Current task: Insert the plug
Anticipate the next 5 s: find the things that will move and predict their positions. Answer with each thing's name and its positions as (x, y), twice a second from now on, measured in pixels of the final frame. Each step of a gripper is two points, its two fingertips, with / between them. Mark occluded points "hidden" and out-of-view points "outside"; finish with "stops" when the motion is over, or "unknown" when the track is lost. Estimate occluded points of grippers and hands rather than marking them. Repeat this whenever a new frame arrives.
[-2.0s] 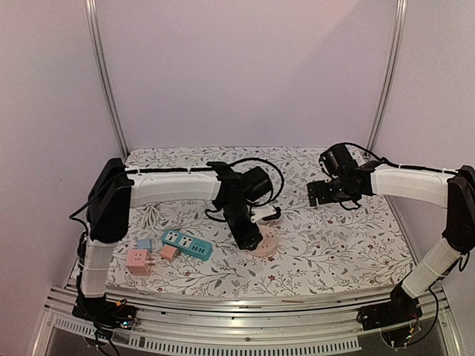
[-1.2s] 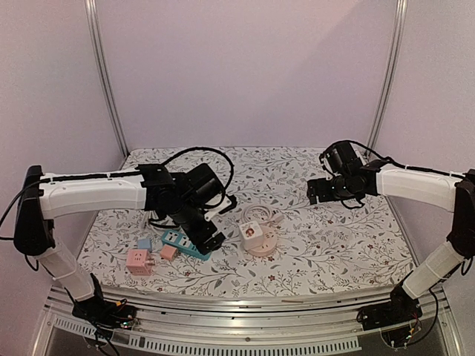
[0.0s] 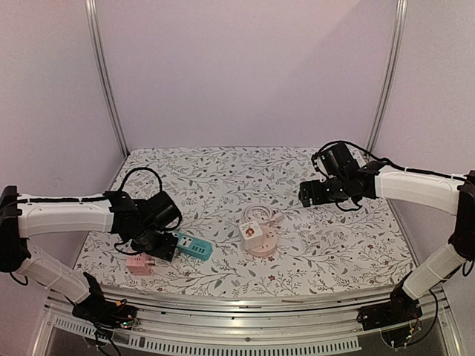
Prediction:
small pink plug: (168, 252) (168, 252) (168, 252) hidden hidden hidden hidden hidden hidden (237, 228) (250, 230)
robot's left gripper: (151, 248)/(173, 254) (154, 253)/(171, 257) (162, 257)/(169, 258) (170, 260)/(175, 262) (156, 247)/(177, 254) (159, 248)/(176, 253) (168, 250)/(179, 253) (184, 242)/(195, 247) (208, 231)/(218, 239) (230, 225)/(238, 236) (244, 223)/(250, 235)
robot's right gripper: (299, 197)/(326, 193) (299, 197)/(326, 193) (299, 197)/(325, 193) (299, 198)/(325, 194) (299, 199)/(325, 194) (299, 199)/(325, 194) (299, 199)/(325, 195) (297, 200)/(323, 195) (287, 198)/(311, 195) (277, 201)/(296, 200) (259, 216)/(274, 216)

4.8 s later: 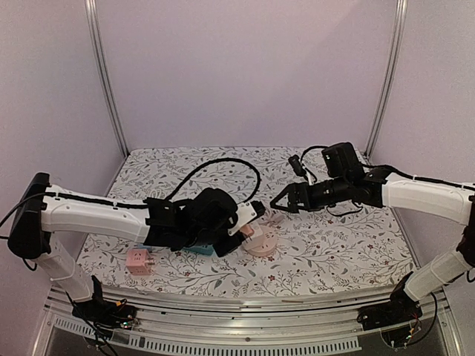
small pink plug: (246, 231) (254, 230) (257, 230) (261, 225) (266, 198) (269, 176) (269, 177) (269, 176) (268, 172) (263, 179) (255, 202)
robot's left gripper: (238, 225)/(245, 237) (249, 223)/(255, 236) (255, 224)/(260, 238) (249, 213)/(264, 245) (241, 198)/(268, 221) (245, 189)/(274, 208) (249, 178)/(279, 194) (256, 176)/(278, 187) (259, 174)/(276, 182) (259, 176)/(272, 183) (247, 201)/(257, 212)
robot's right gripper: (271, 206)/(287, 205) (254, 220)/(265, 221) (254, 227)/(257, 227) (256, 219)/(261, 219) (266, 187)/(271, 189) (266, 171)/(271, 174) (266, 172)/(271, 175) (267, 171)/(271, 174) (266, 170)/(270, 173) (265, 170)/(270, 174) (269, 187)/(287, 192)

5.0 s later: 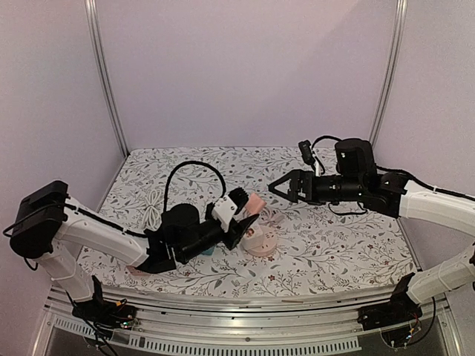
small pink plug: (255, 204) (263, 215) (267, 225) (268, 230) (267, 229) (267, 227) (267, 227) (270, 222) (273, 217) (276, 215) (272, 222)
robot's left gripper: (246, 202)/(257, 213) (256, 212)/(263, 226) (260, 220)/(266, 235) (264, 225)/(268, 241) (263, 223)/(267, 239) (262, 222)/(268, 238) (262, 221)/(267, 237) (254, 211)/(268, 242) (233, 206)/(249, 235) (213, 204)/(233, 231) (212, 207)/(230, 231)
robot's right gripper: (270, 188)/(288, 192) (280, 196)/(296, 200) (277, 207)/(290, 211) (273, 215)/(285, 216) (269, 229)/(280, 226) (265, 230)/(274, 228) (265, 228)/(270, 227) (267, 223)/(272, 222) (274, 215)/(280, 213) (274, 214)/(282, 211) (270, 223)/(277, 220)

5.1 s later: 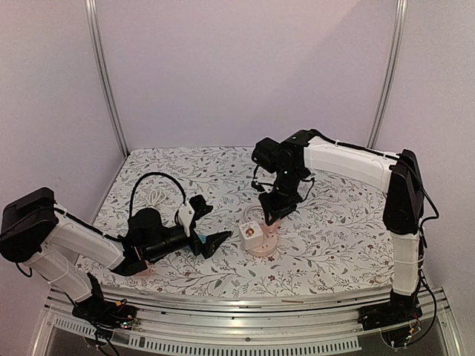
robot's left gripper: (213, 208)/(230, 232) (214, 210)/(231, 234) (215, 212)/(232, 236) (217, 214)/(232, 237) stops
robot's right gripper: (268, 223)/(275, 220) (268, 228)/(275, 225) (268, 230)/(275, 227) (267, 228)/(274, 225) (267, 229)/(274, 226) (268, 229)/(275, 227) (267, 230)/(274, 227) (266, 231)/(274, 228) stops

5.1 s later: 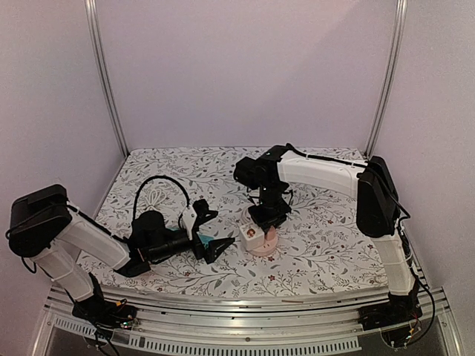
small pink plug: (270, 232) (269, 231) (267, 231) (266, 229) (266, 230) (268, 231) (274, 230) (300, 237) (322, 237) (328, 237) (328, 237)
round pink socket: (261, 243) (261, 243) (261, 243) (261, 243) (261, 243) (261, 243) (266, 243) (293, 250) (316, 252) (321, 252) (321, 252)
white cube adapter: (251, 235) (251, 235) (251, 235) (251, 235) (251, 235) (252, 237) (257, 238) (286, 244) (312, 247) (318, 248) (318, 248)
robot's left gripper: (218, 214)/(234, 239) (217, 212)/(233, 238) (215, 210)/(232, 236) (205, 208)/(225, 229) (183, 213)/(206, 229) (178, 216)/(201, 232) (180, 219)/(203, 235) (181, 221)/(204, 236) (177, 211)/(203, 223) (144, 215)/(176, 216) (127, 230)/(160, 232)
robot's right gripper: (265, 233)/(272, 230) (263, 233)/(276, 227) (263, 220)/(281, 212) (263, 209)/(281, 201) (240, 225)/(257, 214) (234, 233)/(251, 219) (242, 232)/(257, 218) (276, 246)/(287, 231) (295, 247)/(308, 233) (260, 228)/(279, 215) (253, 227)/(277, 212)

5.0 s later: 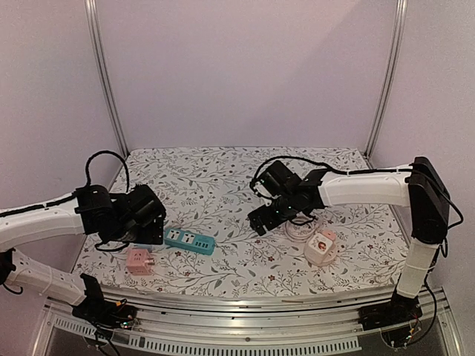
pink cube adapter: (139, 262) (139, 262) (139, 262) (141, 261) (160, 241) (192, 223) (211, 225) (225, 233) (239, 241) (244, 247) (243, 252)
robot's left gripper: (127, 230)/(159, 232) (123, 255)/(155, 255) (127, 262)/(150, 259) (132, 261)/(149, 260) (148, 240)/(166, 242) (183, 218)/(199, 226) (208, 214)/(220, 229) (221, 221)/(228, 240) (234, 230)/(234, 251) (240, 236)/(237, 257) (241, 240)/(236, 259)
robot's right gripper: (252, 226)/(277, 212) (250, 227)/(275, 213) (250, 231)/(274, 217) (250, 231)/(274, 216) (259, 228)/(283, 215) (265, 218)/(290, 207) (269, 218)/(294, 207) (264, 224)/(287, 214) (259, 229)/(278, 223) (249, 236)/(270, 233) (241, 243)/(263, 244)

